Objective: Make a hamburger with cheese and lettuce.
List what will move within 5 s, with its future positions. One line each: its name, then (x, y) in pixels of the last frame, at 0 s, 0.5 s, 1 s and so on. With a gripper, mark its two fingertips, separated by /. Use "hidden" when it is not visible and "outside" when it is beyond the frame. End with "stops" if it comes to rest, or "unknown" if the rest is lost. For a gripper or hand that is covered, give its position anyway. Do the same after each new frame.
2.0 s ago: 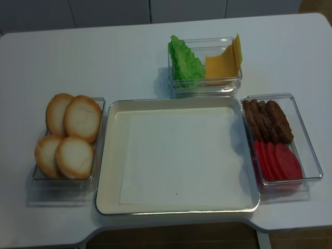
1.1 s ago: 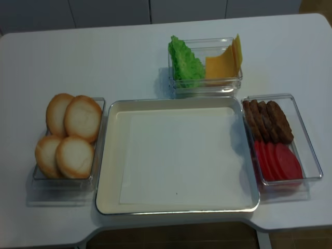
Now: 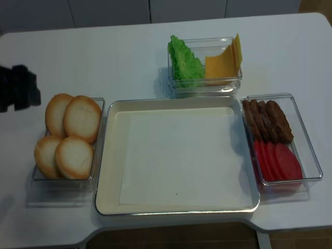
oval bun slice: (62, 116) (62, 116) (61, 115) (61, 115) (61, 115) (62, 114) (63, 113) (62, 111) (58, 104) (55, 92) (84, 91)
black robot gripper: (38, 104)/(25, 107) (49, 111)/(34, 111) (52, 111)/(37, 112) (55, 111)/(41, 113) (57, 111)/(44, 114) (58, 113)/(49, 114) (58, 113)/(53, 114) (57, 111)/(53, 112) (51, 102)/(48, 104) (46, 91)/(43, 92) (74, 89)/(70, 91)

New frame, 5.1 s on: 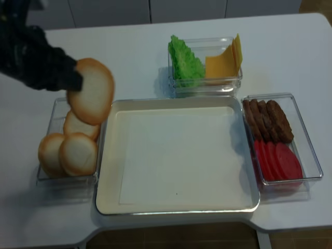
oval bun slice: (91, 91) (150, 124) (179, 138) (186, 140) (184, 143) (183, 145) (182, 147) stops
black robot gripper: (80, 89)/(77, 91) (141, 119)/(138, 121) (170, 134)/(166, 137) (177, 137)/(173, 139) (177, 139)/(172, 141) (179, 139)/(170, 143) (181, 139)/(167, 145) (176, 138)/(161, 142) (170, 136)/(153, 138) (163, 134)/(145, 133) (132, 132)/(120, 127)

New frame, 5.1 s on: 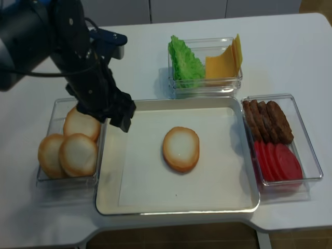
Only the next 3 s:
black robot gripper: (127, 131)/(116, 126) (85, 107)/(73, 103) (44, 114)/(34, 113) (5, 168)/(1, 171) outside outside outside

